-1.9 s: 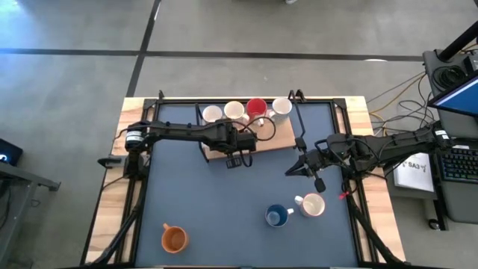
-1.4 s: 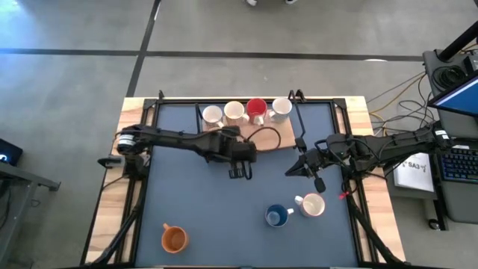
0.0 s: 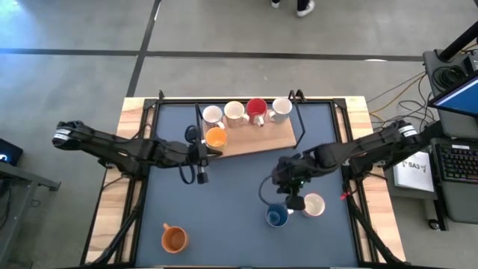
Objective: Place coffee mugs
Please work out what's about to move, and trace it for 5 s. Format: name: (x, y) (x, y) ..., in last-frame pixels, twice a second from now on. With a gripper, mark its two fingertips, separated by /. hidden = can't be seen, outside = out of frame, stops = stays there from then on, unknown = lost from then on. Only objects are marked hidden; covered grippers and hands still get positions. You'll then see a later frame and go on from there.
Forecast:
blue mug with white handle: (277, 216) (277, 216) (277, 216) (277, 216) (277, 216) (271, 209) (261, 170) (251, 138) (248, 139) stops
robot's right gripper: (278, 192)/(278, 192) (275, 200)/(275, 199) (271, 213)/(270, 205) (271, 206)/(271, 201) (271, 208)/(271, 204) (267, 199)/(267, 199) (261, 146)/(261, 146) (258, 129)/(258, 129) (254, 131)/(254, 131) stops

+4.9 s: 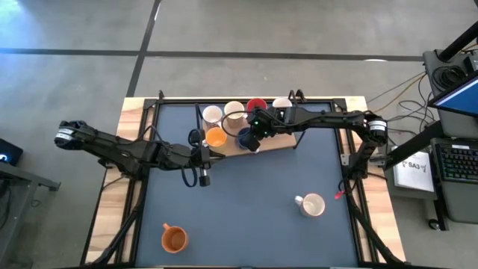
robot's left gripper: (226, 156)/(226, 156) (226, 156)/(226, 156) (226, 156)/(226, 156) (226, 156)/(226, 156) (226, 156)/(226, 156) (226, 156)/(226, 156) (227, 155)/(227, 155) (228, 154)/(228, 154) (228, 154)/(228, 154) (229, 155)/(229, 155) (230, 181)/(230, 181)
robot's right gripper: (252, 130)/(252, 130) (252, 130)/(252, 130) (251, 131)/(253, 128) (252, 129)/(255, 126) (257, 130)/(257, 130) (251, 131)/(251, 131) (256, 149)/(256, 149) (245, 147)/(245, 147) (249, 146)/(249, 146) (254, 162)/(254, 162) (261, 173)/(261, 173)

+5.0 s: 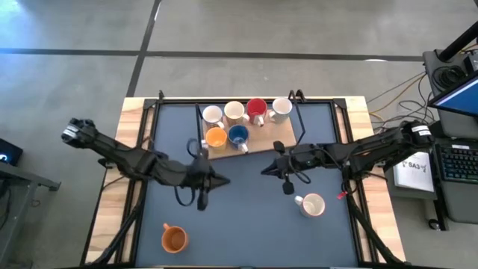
terracotta orange mug: (175, 238) (175, 238) hidden hidden hidden hidden (203, 223) (239, 184) (257, 158) (262, 140) (267, 133)
robot's left gripper: (230, 181)/(230, 181) (197, 207)/(197, 207) (179, 220)/(180, 226) (180, 227)/(181, 231) (178, 228)/(179, 234) (178, 235)/(178, 235) (202, 211)/(202, 211) (239, 171)/(239, 171) (249, 151)/(250, 151) (253, 128)/(253, 129) (258, 125)/(258, 126)
robot's right gripper: (261, 173)/(261, 173) (276, 181)/(276, 181) (281, 181)/(281, 181) (282, 188)/(282, 188) (282, 189)/(282, 189) (282, 188)/(282, 188) (286, 187)/(286, 187) (294, 183)/(294, 183) (293, 184)/(293, 184) (293, 184)/(293, 184) (291, 178)/(291, 177)

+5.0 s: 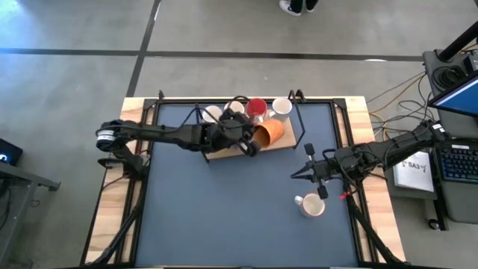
robot's left gripper: (258, 125)/(258, 126) (257, 125)/(258, 126) (260, 131)/(260, 132) (263, 132)/(263, 133) (262, 128)/(262, 129) (263, 125)/(265, 128) (268, 122)/(270, 125) (270, 120)/(274, 125) (267, 119)/(270, 125) (248, 129)/(250, 136) (223, 134)/(226, 140)
robot's right gripper: (291, 178)/(291, 177) (294, 176)/(294, 176) (294, 176)/(294, 176) (295, 177)/(295, 177) (294, 176)/(294, 176) (294, 176)/(294, 176) (294, 176)/(294, 176) (294, 174)/(294, 174) (290, 157)/(290, 157) (276, 146)/(276, 146) (265, 134)/(265, 134)

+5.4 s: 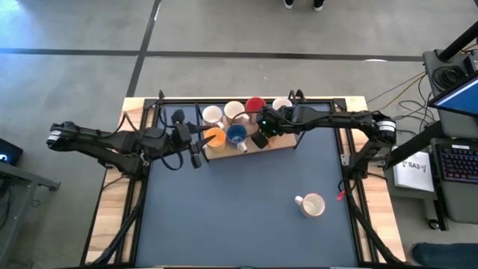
terracotta orange mug: (269, 132) (264, 134) (261, 134) stops
robot's right gripper: (263, 128)/(263, 128) (258, 131)/(258, 131) (252, 135)/(252, 135) (250, 132)/(250, 132) (259, 150)/(259, 150) (263, 147)/(263, 147) (262, 147)/(262, 147) (259, 129)/(259, 129) (256, 106)/(256, 106) (258, 112)/(258, 112) (257, 107)/(258, 107)

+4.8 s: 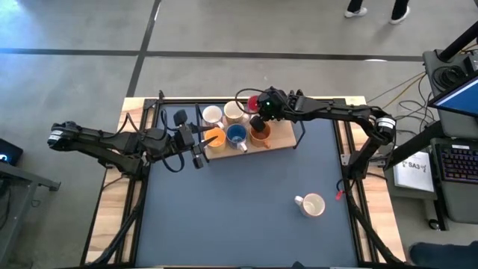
robot's left gripper: (215, 128)/(217, 135) (215, 128)/(217, 135) (241, 123)/(242, 125) (262, 90)/(262, 90) (260, 93)/(260, 93) (260, 97)/(260, 97) (266, 96)/(266, 96) (259, 141)/(259, 141) (233, 159)/(233, 159) stops
robot's right gripper: (258, 110)/(258, 110) (256, 102)/(256, 102) (265, 142)/(265, 142) (277, 162)/(277, 162) (276, 165)/(276, 165) (275, 165)/(275, 165) (277, 170)/(277, 170) (282, 185)/(282, 185) (281, 190)/(281, 190) (309, 194)/(309, 194) (309, 214)/(312, 210)

